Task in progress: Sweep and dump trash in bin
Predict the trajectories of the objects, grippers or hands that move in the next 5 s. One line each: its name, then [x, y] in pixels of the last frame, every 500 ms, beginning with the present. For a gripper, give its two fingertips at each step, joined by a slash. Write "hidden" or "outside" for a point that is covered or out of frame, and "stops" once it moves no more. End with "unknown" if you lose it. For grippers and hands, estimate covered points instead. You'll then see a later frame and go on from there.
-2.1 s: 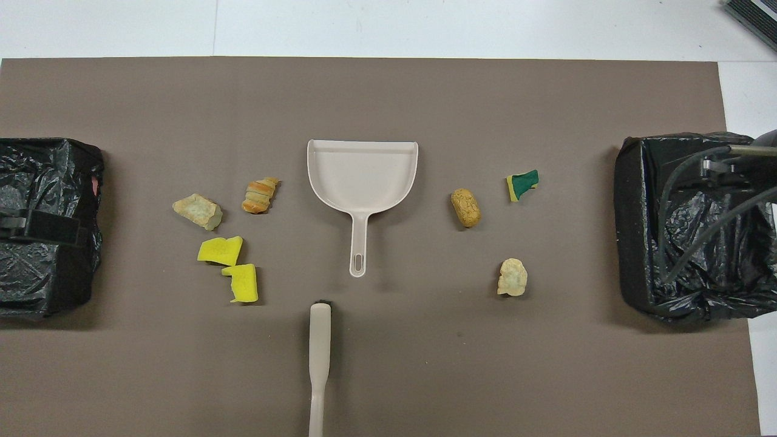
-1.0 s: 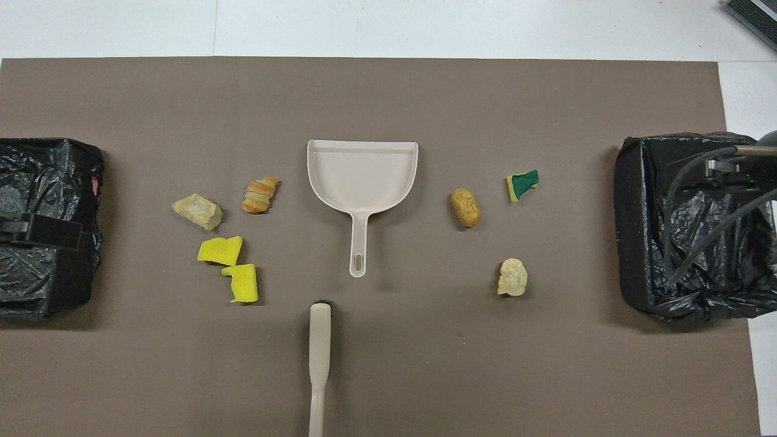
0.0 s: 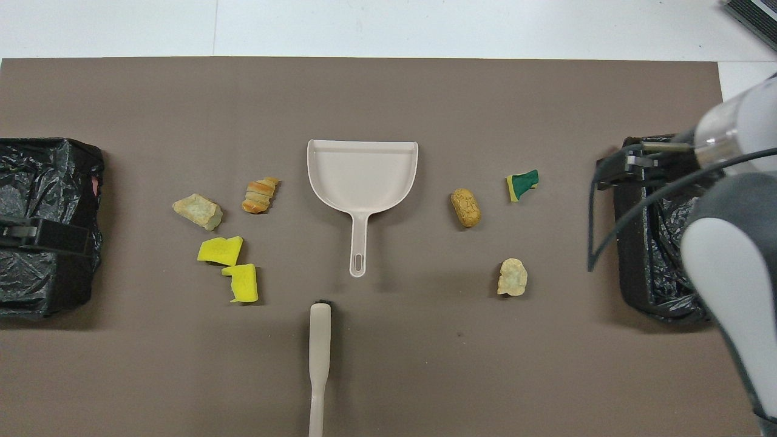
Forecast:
beige dustpan: [362, 202] [362, 202] [362, 202] [362, 202] [362, 202] [362, 202] [362, 201] [359, 200] [352, 191] [350, 173] [360, 175]
beige hand brush: [318, 374] [318, 374] [318, 374] [318, 374] [318, 374] [318, 374] [317, 374] [297, 376] [220, 356] [139, 295] [107, 251]
robot's left gripper: [84, 246]/[12, 243] [141, 312]/[75, 307] [249, 376]/[190, 370] [305, 403]/[253, 397] [331, 417]/[283, 415] [340, 412]/[293, 410] [319, 416]/[306, 415] [304, 417]/[291, 416] [219, 398]/[204, 398] [141, 334]/[126, 335] [110, 276]/[96, 279]
robot's right gripper: [672, 191]/[607, 184] [520, 174]/[464, 166] [430, 179]/[382, 172] [396, 197]/[348, 193] [380, 213]/[334, 210] [377, 225]/[331, 222] [371, 243]/[338, 242] [362, 241]/[347, 240] [371, 231]/[357, 234] [395, 207]/[383, 216] [411, 202]/[402, 214]

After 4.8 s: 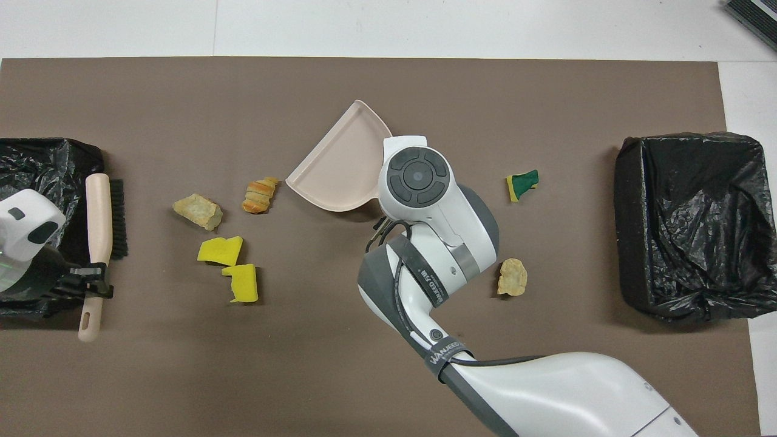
beige dustpan: [354, 169] [367, 182] [369, 196] [369, 198] [371, 201] [380, 206] [384, 217] [384, 224] stops
beige hand brush: [101, 256] [114, 245] [144, 246] [187, 244] [241, 242] [284, 234] [229, 239] [208, 306] [246, 318] [284, 306] [290, 271]
beige rock-like chunk: [197, 211] [197, 211] [197, 211] [223, 212] [269, 217] [305, 220] [300, 221] [300, 221] [303, 221] [309, 220] [321, 218]
striped croissant piece: [260, 194] [260, 194] [260, 194] [260, 194] [284, 191] [306, 184] [300, 184] stops
yellow sponge piece: [220, 250] [220, 250] [220, 250] [222, 250] [262, 258] [289, 263] [288, 263] [288, 263] [303, 258] [329, 253] [358, 250]
yellow sponge piece: [242, 283] [242, 283] [242, 283] [242, 283] [251, 291] [257, 295] [257, 295] [257, 295] [277, 284] [304, 271] [330, 261]
robot's left gripper: [106, 293]/[92, 295] [119, 276]/[106, 279] [149, 277]/[136, 279] [193, 274]/[181, 276] [259, 272]/[247, 273] [291, 264]/[279, 266] [240, 264]/[228, 269] [228, 333]/[215, 341] [262, 365]/[250, 373] [310, 329]/[299, 335] [322, 300]/[310, 305]
robot's right gripper: [403, 203]/[394, 214] [416, 206]/[410, 219] [416, 208]/[412, 223] [417, 207]/[413, 223] [419, 206]/[415, 221] [425, 200]/[424, 215] [427, 199]/[428, 214] stops

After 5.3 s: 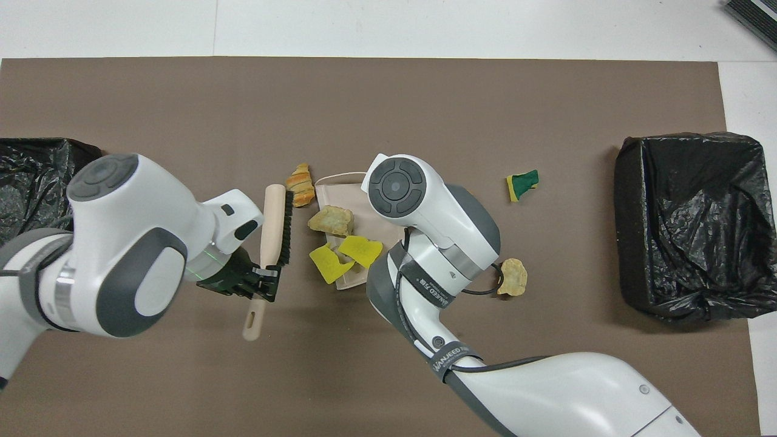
beige dustpan: [384, 227] [384, 227] [384, 227] [384, 227] [384, 227] [384, 227] [385, 227] [398, 218] [471, 201] [574, 184] [702, 184]
beige hand brush: [267, 261] [236, 213] [244, 201] [260, 232] [280, 262] [307, 276] [297, 270] [259, 276] [261, 308] [291, 351] [295, 353]
beige rock-like chunk: [330, 220] [330, 220] [330, 220] [333, 220] [351, 221] [376, 221] [381, 220] [391, 210] [465, 196] [573, 181] [696, 188]
striped croissant piece: [300, 185] [300, 185] [301, 187] [304, 198] [320, 215] [342, 223] [345, 221] [356, 211] [425, 193] [525, 174] [648, 171]
yellow sponge piece: [361, 250] [361, 250] [361, 250] [361, 250] [365, 251] [374, 252] [377, 250] [387, 241] [460, 226] [564, 212] [685, 219]
yellow sponge piece: [330, 263] [330, 263] [330, 263] [330, 263] [337, 265] [348, 268] [350, 267] [359, 257] [429, 242] [531, 227] [652, 230]
robot's left gripper: [273, 294]/[260, 295] [223, 237]/[211, 234] [235, 228]/[224, 223] [238, 266]/[227, 261] [274, 299]/[262, 297] [307, 308]/[296, 306] [301, 302]/[288, 302] [259, 301]/[245, 302] [272, 350]/[258, 351] [300, 387]/[287, 386] [300, 385]/[287, 385]
robot's right gripper: [429, 198]/[433, 212] [429, 198]/[433, 212] [429, 198]/[433, 212] [429, 198]/[433, 212] [429, 198]/[433, 212] [429, 198]/[433, 212] [431, 198]/[435, 212] [438, 194]/[441, 208] [496, 171]/[499, 187] [631, 161]/[635, 179] outside

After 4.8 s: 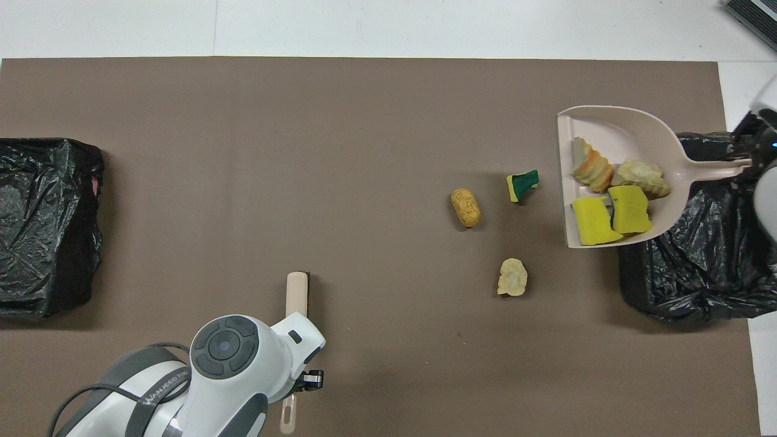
beige dustpan: [646, 176] [761, 192] [776, 220] [765, 213] [753, 207] [776, 196] [772, 178] [713, 155] [593, 107] [509, 86] [443, 116]
beige rock-like chunk: [640, 178] [757, 198] hidden [753, 218] [694, 220] [694, 217] [701, 223] hidden [697, 220] stops
striped croissant piece: [590, 165] [709, 178] [764, 207] [710, 198] [661, 200] [659, 200] [658, 200] hidden [658, 200] hidden [658, 200]
yellow sponge piece: [629, 209] [746, 230] hidden [739, 248] [683, 244] [680, 243] [681, 242] [681, 242] hidden [681, 242] [681, 242]
yellow sponge piece: [595, 221] [713, 239] [766, 267] [707, 255] [670, 260] [673, 260] [673, 260] [673, 260] hidden [673, 260] [673, 260]
robot's left gripper: [300, 384]/[287, 384] [303, 385]/[290, 385] [309, 383]/[283, 383] [304, 336]/[257, 344] [219, 282]/[170, 290] [142, 265]/[90, 267] [115, 228]/[58, 229] [70, 237]/[4, 237] [60, 240]/outside stops
robot's right gripper: [716, 163]/[718, 182] outside outside outside outside outside outside outside [677, 151]/[662, 168] [542, 140]/[524, 150] [464, 170]/[445, 173]

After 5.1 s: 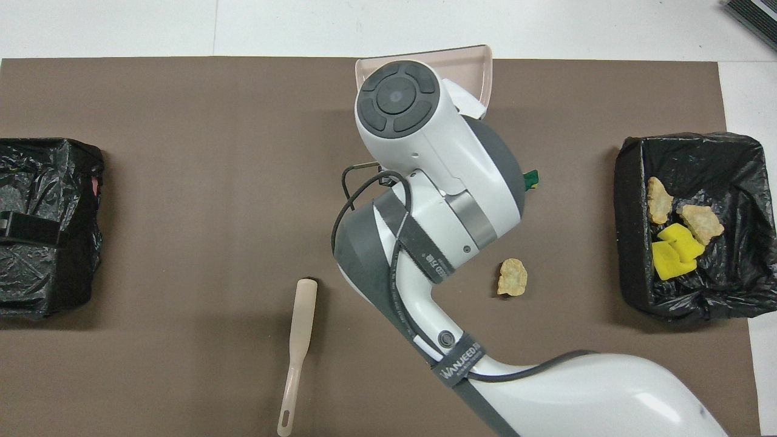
beige dustpan: [427, 123] [378, 157] [338, 185] [333, 193] [330, 199] stops
robot's left gripper: [58, 240]/outside [52, 228]/outside [51, 228]/outside [51, 228]/outside [53, 228]/outside [53, 228]/outside [56, 229]/outside [63, 231]/outside [73, 237]/[4, 235] stops
robot's right gripper: [440, 181]/[422, 182] [387, 200]/[370, 201] [346, 229]/[330, 230] [340, 238]/[324, 239] [337, 242]/[321, 243] [341, 234]/[311, 236] [328, 258]/[276, 255] [290, 339]/[237, 336] [311, 390]/[264, 387] [307, 400]/[267, 398] [304, 403]/[275, 402]

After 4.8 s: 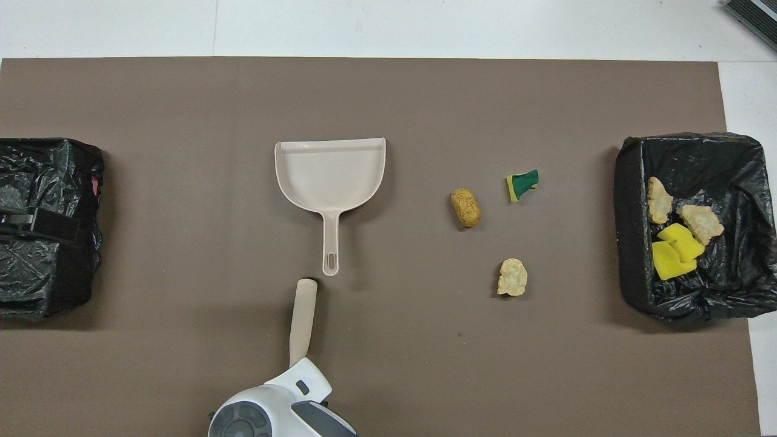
beige dustpan: [330, 200] [330, 200] [330, 200] [331, 200] [331, 200] [331, 200] [331, 200] [331, 200] [331, 200] [350, 199] [348, 189]
beige hand brush: [299, 356] [299, 356] [296, 356] [319, 366] [367, 376] [433, 378] [483, 358] [497, 326] [494, 277] [517, 228] [542, 205]
pale cream food scrap: [512, 277] [512, 277] [512, 277] [512, 277] [512, 277] [512, 277] [512, 277] [509, 274] hidden hidden [489, 221]
small brown potato: [465, 208] [465, 208] [465, 208] [465, 208] [465, 208] [465, 208] [465, 208] [465, 208] [465, 208] [454, 194] [453, 194]
robot's left gripper: [74, 238]/[6, 236] [74, 238]/[6, 236] [73, 221]/[4, 219] [76, 210]/[8, 211] [103, 204]/[36, 207] [186, 182]/[126, 184] [311, 193]/[261, 190] [353, 239]/[308, 233] [355, 253]/[310, 247] [346, 257]/[327, 255] [330, 249]/[314, 245]
robot's right gripper: [306, 404]/[272, 402] [299, 397]/[275, 396] [295, 391]/[282, 391] [301, 385]/[288, 383] [357, 434]/[345, 429] [417, 417]/[406, 411] [465, 399]/[455, 390] [479, 357]/[471, 348] [478, 315]/[468, 307] [476, 259]/[467, 251] [523, 236]/[511, 231]

